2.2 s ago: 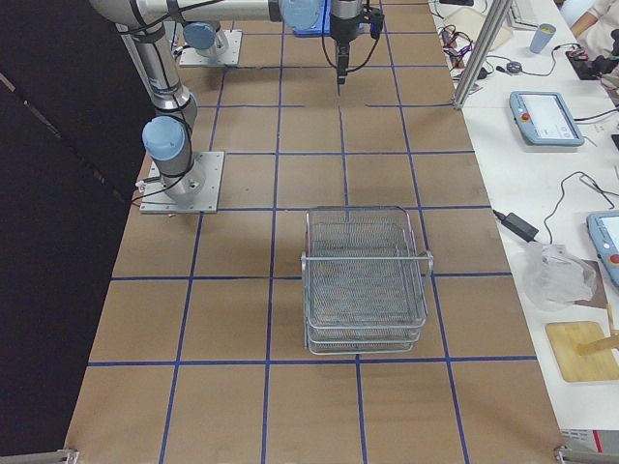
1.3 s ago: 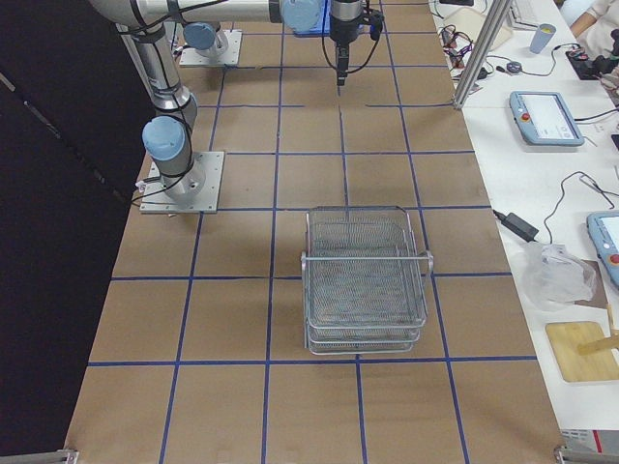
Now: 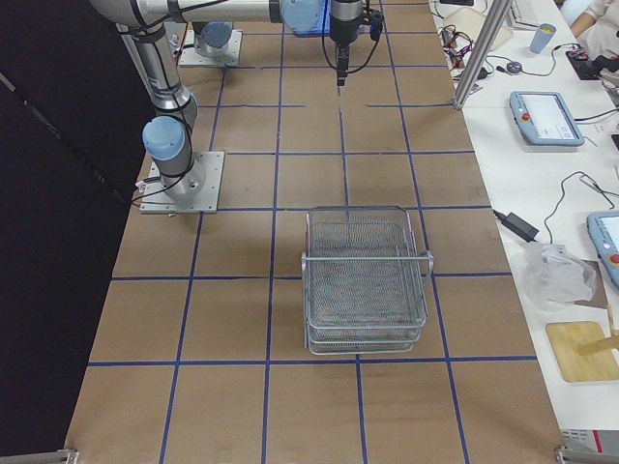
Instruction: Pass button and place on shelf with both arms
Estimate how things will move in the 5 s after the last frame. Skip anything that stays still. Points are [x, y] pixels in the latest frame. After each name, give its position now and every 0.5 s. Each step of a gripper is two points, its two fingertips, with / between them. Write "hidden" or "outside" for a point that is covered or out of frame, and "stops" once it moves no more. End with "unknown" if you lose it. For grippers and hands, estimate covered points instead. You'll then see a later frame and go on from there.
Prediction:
robot's left gripper: outside outside outside outside [327, 8]/[344, 6] [324, 13]/[341, 11] [324, 16]/[341, 15] [325, 18]/[343, 16] [324, 19]/[341, 18] [327, 20]/[339, 19] [327, 18]/[334, 18]

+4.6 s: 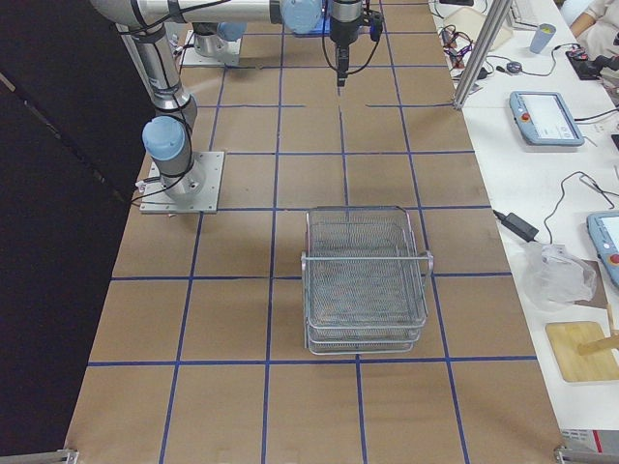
robot's left gripper: [327, 21]/[338, 20] [327, 16]/[335, 16] [339, 3]/[347, 3] [347, 8]/[356, 8] [347, 22]/[357, 23] [346, 32]/[358, 33] [344, 42]/[356, 43] [339, 49]/[351, 50] stops
robot's right gripper: [340, 66]/[341, 85] [340, 65]/[340, 84] [339, 63]/[342, 83] [335, 55]/[346, 75] [327, 51]/[347, 67] [318, 62]/[345, 73] [318, 61]/[346, 68] [323, 49]/[351, 54] [324, 52]/[352, 54] [331, 47]/[359, 49] [330, 48]/[358, 50]

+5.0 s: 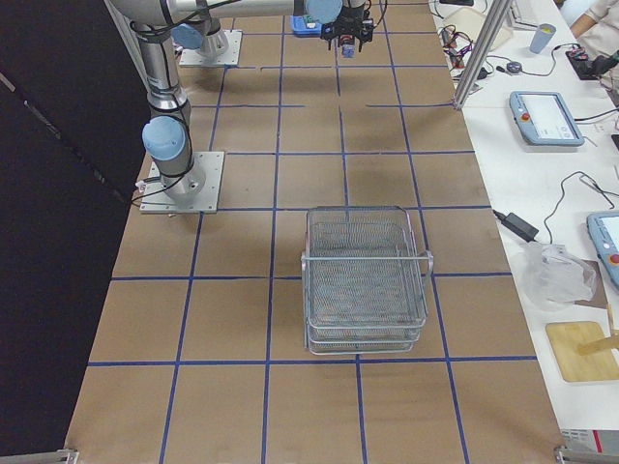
red push button with blue base: [347, 47] [347, 47] [346, 47] [345, 46] [346, 46] [348, 47] [355, 61] [364, 116] [368, 179] [365, 214] [360, 229]
robot's left gripper: [340, 47]/[352, 47] [340, 46]/[351, 47] [340, 46]/[351, 47] [340, 45]/[352, 45] [335, 43]/[357, 43] [338, 38]/[364, 37] [347, 22]/[370, 21] outside outside outside outside
robot's right gripper: [330, 48]/[358, 50] [330, 49]/[357, 51] [335, 51]/[353, 52] [338, 52]/[351, 52] [339, 51]/[351, 51] [341, 52]/[354, 52] [349, 67]/[362, 67] [358, 117]/[372, 118] [364, 188]/[379, 188] [355, 227]/[370, 227] [352, 231]/[368, 231]

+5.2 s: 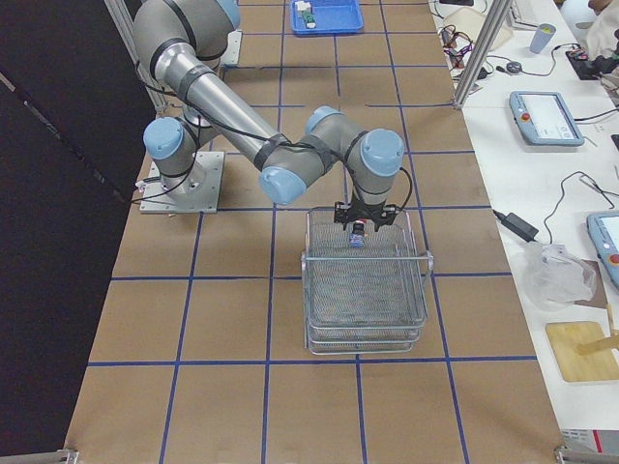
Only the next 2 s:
robot's right gripper: [348, 227]/[373, 228] [341, 169]/[375, 174] [331, 86]/[361, 96] [326, 55]/[346, 70] [336, 63]/[346, 80]

